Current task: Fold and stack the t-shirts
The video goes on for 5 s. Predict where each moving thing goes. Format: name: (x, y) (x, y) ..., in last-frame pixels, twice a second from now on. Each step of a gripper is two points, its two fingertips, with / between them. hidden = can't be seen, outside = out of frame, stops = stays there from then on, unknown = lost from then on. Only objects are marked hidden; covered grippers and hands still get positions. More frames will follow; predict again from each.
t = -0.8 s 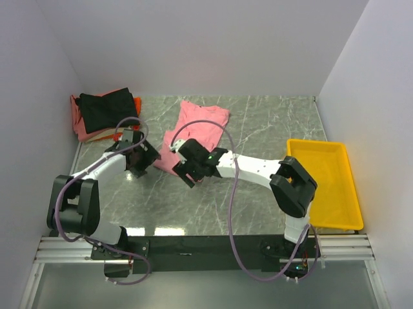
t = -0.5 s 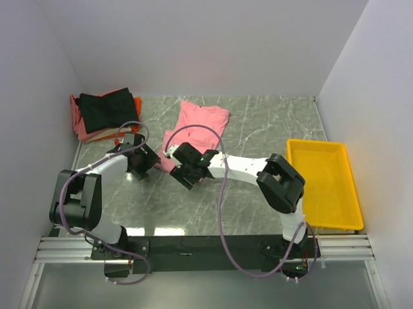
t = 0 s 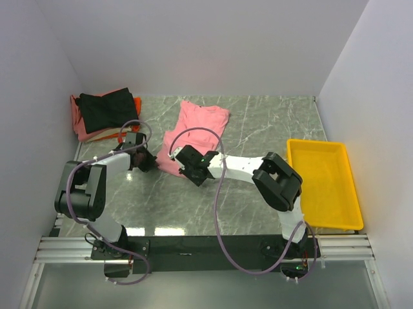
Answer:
pink t-shirt: (194, 139) (189, 162) (194, 167) (194, 162) (199, 154) (200, 153) (200, 153) (200, 153) (203, 154) (183, 140) (150, 118)
robot's left gripper: (158, 165)/(158, 165) (153, 190)/(153, 190) (160, 179)/(160, 179) (174, 144)/(174, 144) (183, 126)/(183, 126) (181, 128)/(195, 117) (169, 135)/(187, 130) (173, 146)/(191, 144) (188, 145)/(188, 145) (167, 129)/(167, 129) (137, 103)/(137, 103)
robot's right gripper: (197, 182)/(199, 179) (198, 204)/(199, 204) (201, 201)/(202, 201) (213, 166)/(213, 166) (223, 145)/(223, 145) (220, 134)/(236, 133) (227, 146)/(245, 145) (230, 152)/(248, 152) (235, 153)/(254, 152) (240, 152)/(259, 152) (242, 153)/(262, 154)

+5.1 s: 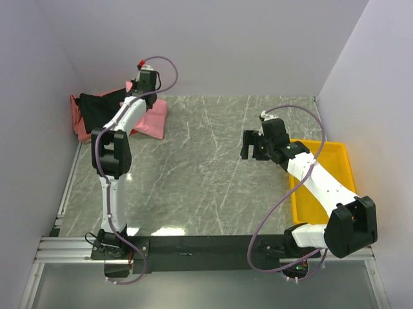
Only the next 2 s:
pink t-shirt: (145, 115) (128, 99) (112, 95) (107, 104) (105, 107)
robot's left gripper: (134, 99)/(134, 99) (120, 81)/(121, 81) (99, 78)/(99, 78) (76, 90)/(97, 88) (104, 102)/(126, 90)

